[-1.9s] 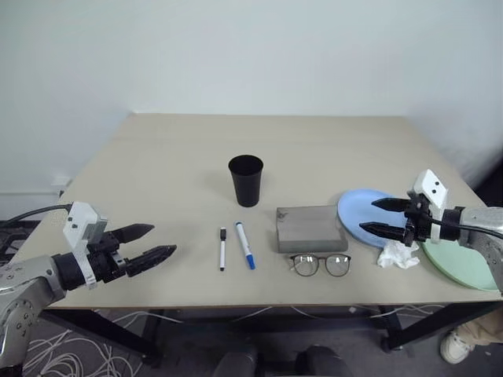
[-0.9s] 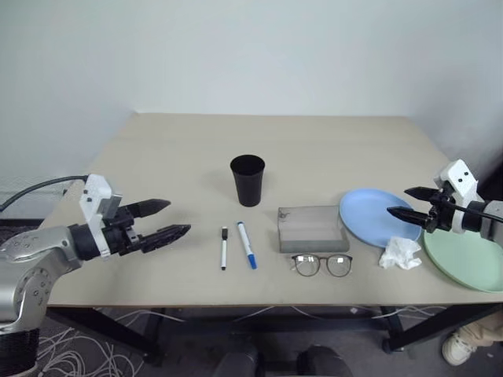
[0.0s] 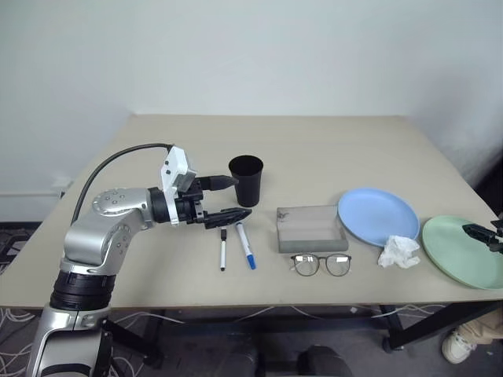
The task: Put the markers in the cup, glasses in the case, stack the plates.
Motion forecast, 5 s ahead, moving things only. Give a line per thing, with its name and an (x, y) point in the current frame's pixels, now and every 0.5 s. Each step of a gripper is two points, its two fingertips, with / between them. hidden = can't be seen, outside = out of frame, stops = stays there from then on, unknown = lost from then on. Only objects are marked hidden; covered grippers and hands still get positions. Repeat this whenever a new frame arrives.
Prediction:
green plate: (470, 254) (470, 254) (470, 254) (471, 246) (472, 239) (461, 223) (431, 199) (400, 204) (382, 211) (385, 214) (384, 216)
left gripper: (239, 181)/(252, 211) (244, 193)/(258, 223) (245, 194)/(259, 223) (243, 193)/(257, 222) (241, 192)/(255, 222) (239, 192)/(253, 222) stops
right gripper: (490, 222)/(462, 226) (487, 254)/(481, 248) (492, 269)/(487, 262) outside outside outside (470, 199)/(467, 194) (443, 206)/(439, 201) (423, 212)/(420, 207) (426, 216)/(423, 212) (425, 220)/(415, 211)

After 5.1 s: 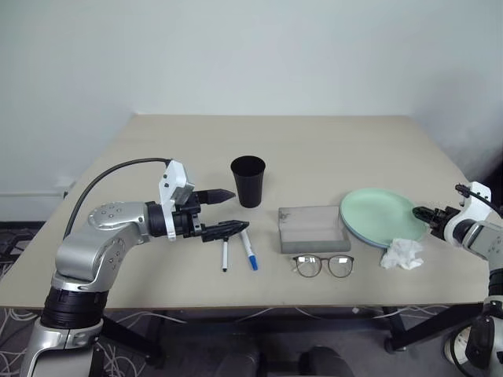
crumpled white tissue: (400, 253) (400, 253) (400, 253) (399, 255) (396, 240) (389, 222) (384, 207) stops
left gripper: (236, 195)/(250, 224) (236, 194)/(250, 222) (235, 194)/(249, 222) (235, 193)/(249, 221) (255, 196)/(267, 227) (279, 200)/(288, 233) (310, 218)/(314, 252) (331, 237)/(332, 273) (333, 243)/(334, 277) (336, 245)/(337, 279) (335, 247)/(337, 277)
right gripper: (424, 221)/(413, 210) (439, 225)/(421, 232) (416, 243)/(398, 255) (409, 249)/(398, 254) (404, 233)/(395, 240) (399, 212)/(389, 224) (392, 199)/(381, 216) (386, 205)/(376, 222) (381, 206)/(372, 223) stops

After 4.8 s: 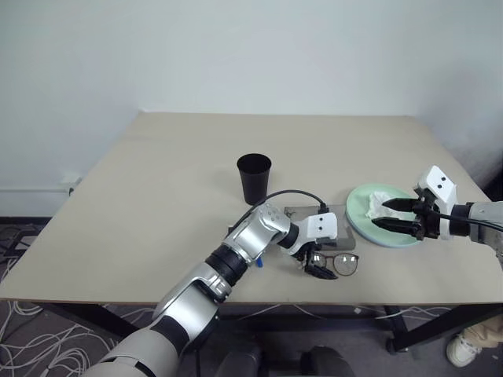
eyeglasses: (323, 265) (323, 265) (330, 263) (330, 262) (330, 263) (329, 263) (329, 263) (329, 264) (330, 246) (321, 229) (316, 223)
left gripper: (336, 245)/(338, 278) (334, 250)/(336, 276) (334, 256)/(334, 262) (340, 249)/(340, 256) (336, 252)/(335, 259) (334, 255)/(334, 261) (335, 256)/(334, 262) (333, 255)/(332, 260) (334, 235)/(333, 240) (324, 219)/(323, 225) (319, 211)/(318, 218)
right gripper: (381, 203)/(371, 221) (380, 204)/(369, 222) (378, 204)/(368, 221) (376, 201)/(365, 218) (375, 199)/(364, 216) stops

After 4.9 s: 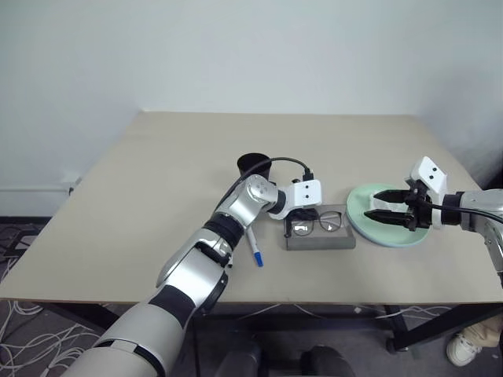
eyeglasses: (316, 222) (317, 228) (318, 233) (318, 235) (318, 235) hidden hidden hidden hidden hidden hidden
gray glasses case: (318, 227) (318, 227) (318, 227) (318, 227) (318, 227) (320, 236) (321, 244) stops
left gripper: (318, 214)/(317, 219) (323, 201)/(323, 214) (328, 189)/(329, 209) (322, 178)/(325, 195) (307, 188)/(308, 196) (308, 211)/(309, 216) (309, 222)/(310, 227) (297, 197)/(303, 204) (259, 184)/(283, 200) (234, 217)/(263, 222) (242, 225)/(261, 229)
right gripper: (373, 196)/(363, 213) (374, 199)/(365, 218) (374, 203)/(366, 223) (373, 204)/(366, 224) (373, 203)/(365, 222) (372, 200)/(363, 220) (370, 198)/(362, 217) (365, 201)/(358, 220) (362, 203)/(355, 221) (359, 202)/(354, 221) (357, 202)/(351, 222)

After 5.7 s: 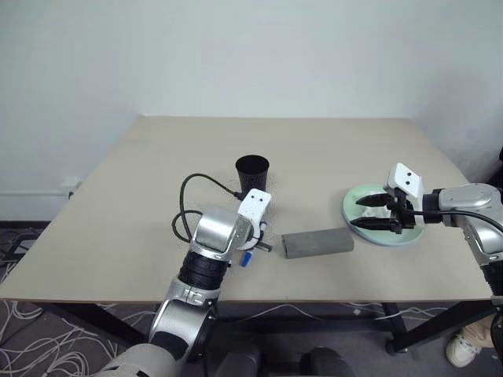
white marker with blue cap: (254, 244) (257, 200) (253, 147) (253, 148) (252, 171) (252, 176) (252, 176) (252, 176) (252, 176) hidden (252, 176)
white marker with black cap: (225, 248) (225, 248) (225, 248) (225, 248) (225, 248) (225, 248) (225, 248) (224, 248) (234, 233) (274, 173) (250, 120)
left gripper: (255, 235)/(259, 237) (259, 191)/(264, 193) (252, 138)/(258, 139) (248, 124)/(261, 126) (237, 121)/(264, 126) (212, 181)/(239, 187) (215, 219)/(242, 224) (218, 234)/(238, 238) (235, 223)/(241, 226) (284, 163)/(290, 168) (250, 107)/(258, 108)
right gripper: (355, 203)/(349, 222) (354, 201)/(348, 221) (353, 199)/(347, 219) (352, 199)/(346, 218) (350, 199)/(344, 218) (349, 200)/(343, 220) (346, 201)/(340, 220) (345, 201)/(340, 220) (345, 200)/(339, 219) (342, 198)/(337, 217) (340, 196)/(334, 214)

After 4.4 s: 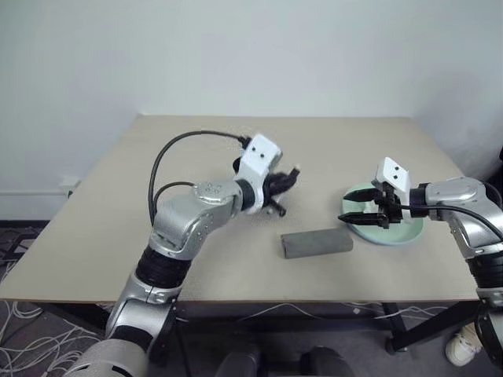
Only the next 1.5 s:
white marker with black cap: (279, 184) (255, 131) hidden hidden
left gripper: (291, 174)/(296, 180) (257, 118)/(264, 120) (245, 117)/(261, 120) (239, 129)/(265, 135)

